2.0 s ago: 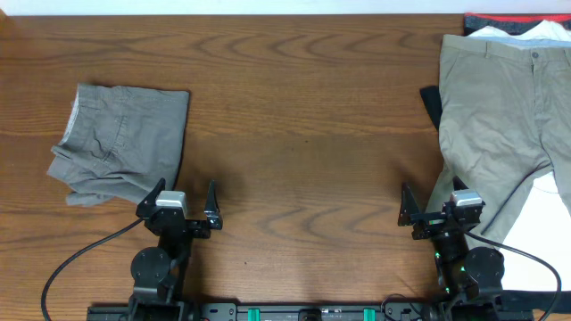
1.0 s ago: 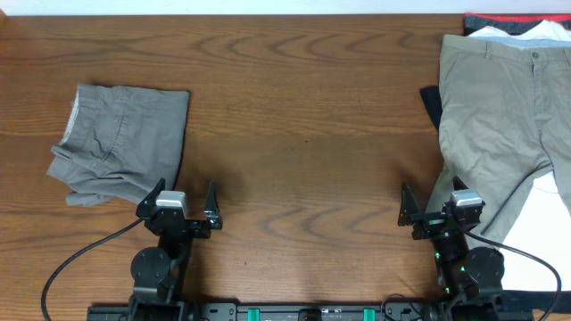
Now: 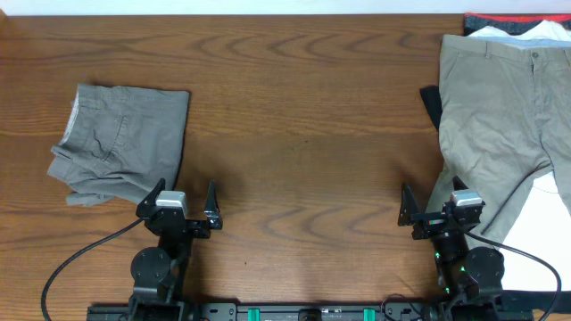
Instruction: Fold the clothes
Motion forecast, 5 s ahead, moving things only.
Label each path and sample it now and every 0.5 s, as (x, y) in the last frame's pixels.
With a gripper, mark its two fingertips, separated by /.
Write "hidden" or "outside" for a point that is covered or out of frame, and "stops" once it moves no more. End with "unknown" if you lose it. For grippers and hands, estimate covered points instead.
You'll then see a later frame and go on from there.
khaki green shorts: (512, 137) (512, 137) (512, 137) (512, 137) (512, 137) (512, 137) (512, 137) (512, 138) (507, 138) (489, 136) (457, 145)
robot's left gripper: (164, 182)/(212, 185) (167, 183)/(212, 184) (178, 187)/(219, 188) (166, 164)/(213, 155) (184, 129)/(229, 120) (217, 141)/(257, 138) (230, 134)/(270, 134) (230, 133)/(270, 133) (230, 135)/(270, 135) stops
robot's right gripper: (404, 183)/(451, 178) (405, 183)/(452, 178) (387, 190)/(430, 169) (383, 154)/(423, 143) (370, 117)/(409, 115) (438, 125)/(474, 139) (439, 159)/(453, 164) (439, 161)/(449, 164) (435, 153)/(435, 153) (395, 110)/(395, 110) (309, 144)/(309, 144)

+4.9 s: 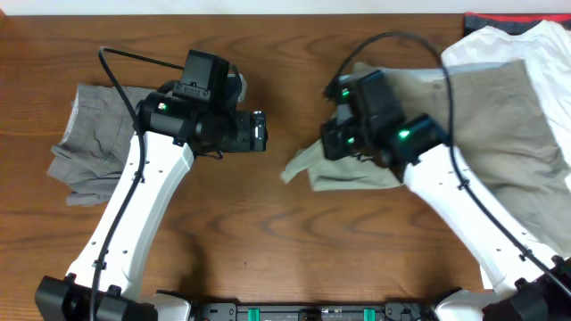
khaki green shorts: (460, 144) (444, 149) (444, 149) (444, 149) (444, 149) (444, 149) (403, 143) (357, 150) (357, 150) (357, 150) (312, 146)
robot's left gripper: (227, 135)/(268, 134) (222, 133)/(263, 133) (252, 98)/(291, 101) (292, 79)/(320, 82) (287, 115)/(301, 115) (232, 103)/(258, 107) (220, 101)/(248, 104) (195, 94)/(232, 96) (243, 97)/(245, 97) (266, 124)/(266, 124) (211, 126)/(212, 126)
robot's right gripper: (320, 136)/(320, 136) (306, 143)/(314, 140) (347, 118)/(368, 118) (372, 126)/(388, 128) (352, 88)/(352, 88) (362, 94)/(362, 94) (298, 85)/(298, 85) (258, 117)/(261, 116) (363, 57)/(375, 59) (376, 77)/(391, 80) (371, 105)/(384, 109)

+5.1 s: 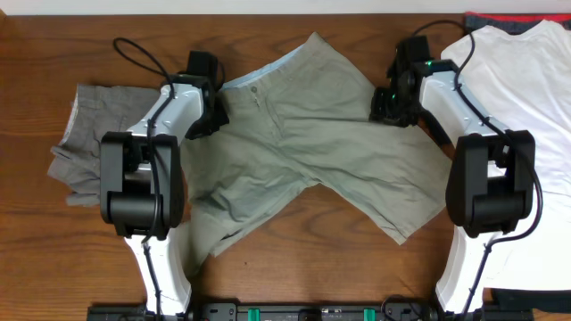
khaki green shorts: (302, 145) (299, 138) (297, 124) stops
robot's left gripper: (206, 126)/(207, 126) (204, 125)/(210, 122) (222, 115)/(240, 107) (216, 98)/(239, 91) (206, 111)/(232, 107) (176, 122)/(211, 119) (172, 125)/(208, 121) stops
robot's right gripper: (371, 117)/(383, 120) (370, 104)/(371, 105) (354, 60)/(354, 61) (356, 36)/(368, 42) (350, 109)/(368, 110) (291, 210)/(305, 200) (258, 241)/(271, 221) (256, 228)/(267, 211) (259, 238)/(265, 218) (256, 223)/(259, 213) (273, 219)/(273, 219)

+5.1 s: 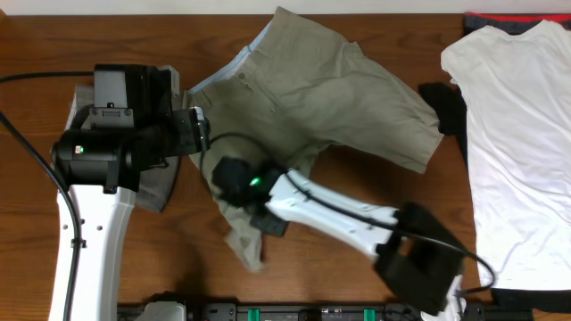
khaki green shorts: (298, 121) (300, 129) (301, 136) (308, 138) (314, 139) (321, 141) (321, 143) (322, 145) stops
robot's left gripper: (172, 127)/(209, 123) (172, 126)/(209, 122) (172, 126)/(209, 123) (174, 128)/(210, 125) (175, 127)/(211, 124) (211, 128)/(228, 128) (221, 155)/(222, 155) (201, 190)/(202, 190) (201, 188)/(202, 188) (203, 168)/(206, 167) (216, 141)/(217, 141)
robot's right gripper: (280, 215)/(280, 215) (349, 184)/(352, 181) (344, 172)/(360, 167) (353, 218)/(353, 218) (407, 207)/(418, 206) (399, 140)/(419, 143) (394, 120)/(407, 123) (391, 122)/(402, 126) (423, 99)/(430, 103) (407, 84)/(421, 90) (410, 81)/(429, 89)

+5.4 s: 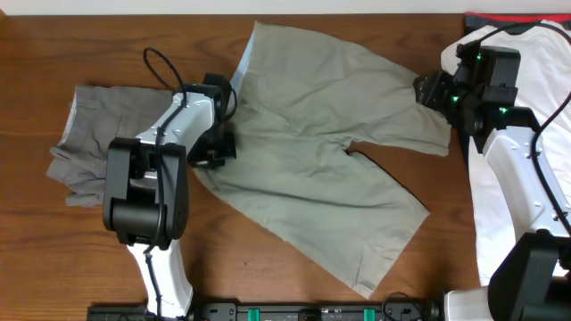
khaki green shorts: (321, 149) (310, 164) (305, 168) (304, 168) (303, 168) (303, 166) (303, 166) (305, 165) (311, 161) (315, 159) (315, 159)
robot's left gripper: (215, 170)/(216, 170) (204, 213)/(205, 212) (204, 212)/(204, 212) (202, 212)/(205, 211) (210, 148)/(215, 146) (232, 125)/(233, 125) (228, 127)/(238, 127) (228, 128)/(239, 127) (226, 129)/(241, 128) (223, 138)/(241, 137) (204, 138)/(227, 137)
robot's right gripper: (414, 81)/(434, 88) (397, 102)/(407, 106) (387, 80)/(392, 82) (412, 48)/(418, 51) (386, 79)/(399, 84) (389, 68)/(389, 68) (408, 53)/(408, 53) (376, 109)/(378, 110) (400, 87)/(402, 88) (397, 74)/(408, 77) (413, 58)/(427, 61)

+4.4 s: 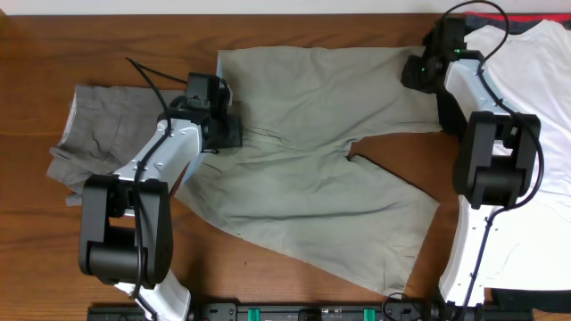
khaki green shorts: (315, 159) (315, 159) (315, 159) (325, 157) (336, 154) stops
robot's left gripper: (224, 133)/(242, 132) (208, 138)/(230, 136) (195, 138)/(222, 137) (194, 140)/(223, 139) (191, 155)/(220, 154) (198, 214)/(224, 210) (205, 216)/(229, 211) (217, 223)/(221, 221) stops
robot's right gripper: (402, 77)/(411, 80) (410, 49)/(425, 53) (354, 150)/(355, 150) (358, 198)/(359, 198) (374, 180)/(385, 183) (378, 167)/(397, 170) (382, 163)/(402, 166) (386, 166)/(407, 171) (444, 195)/(465, 213) (439, 234)/(456, 256) (439, 244)/(448, 256)

